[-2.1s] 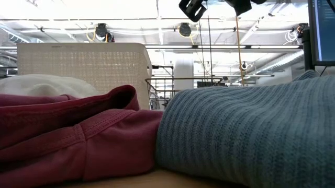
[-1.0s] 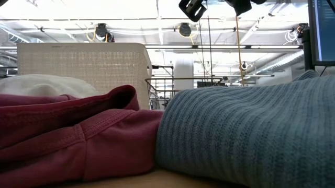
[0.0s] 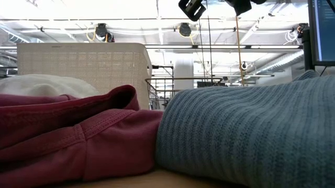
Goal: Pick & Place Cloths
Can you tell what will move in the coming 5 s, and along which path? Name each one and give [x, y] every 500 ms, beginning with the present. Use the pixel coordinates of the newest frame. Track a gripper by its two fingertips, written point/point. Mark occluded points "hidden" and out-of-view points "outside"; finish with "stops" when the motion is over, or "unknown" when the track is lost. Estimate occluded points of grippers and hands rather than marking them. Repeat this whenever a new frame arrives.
blue ribbed sock: [250, 133] [250, 133] [250, 133] [250, 133] [250, 133] [250, 133] [251, 134] [251, 134] [252, 104] [229, 77] [185, 36]
robot's right gripper: outside outside outside outside outside [304, 41]/[247, 48] [309, 119]/[250, 112] [294, 141]/[265, 135] [257, 61]/[256, 61] outside outside

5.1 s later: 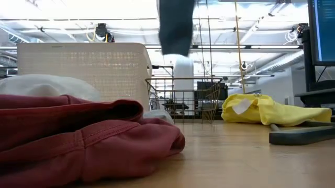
blue ribbed sock: [176, 26] [176, 13] [175, 22] [180, 21] [171, 24] [178, 24] [175, 22] [173, 21] [171, 22] [175, 11] hidden

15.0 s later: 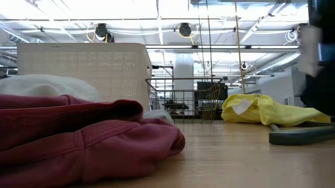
black cloth with white tag: [321, 70] [226, 9] [202, 10] [180, 14] [182, 12] [175, 8] [167, 4] hidden hidden [179, 8] [185, 20]
robot's left gripper: outside outside outside outside outside outside outside outside outside outside [187, 4]/[187, 4]
robot's right gripper: outside outside outside outside outside outside outside outside outside [254, 17]/[254, 18] [276, 42]/[276, 42]

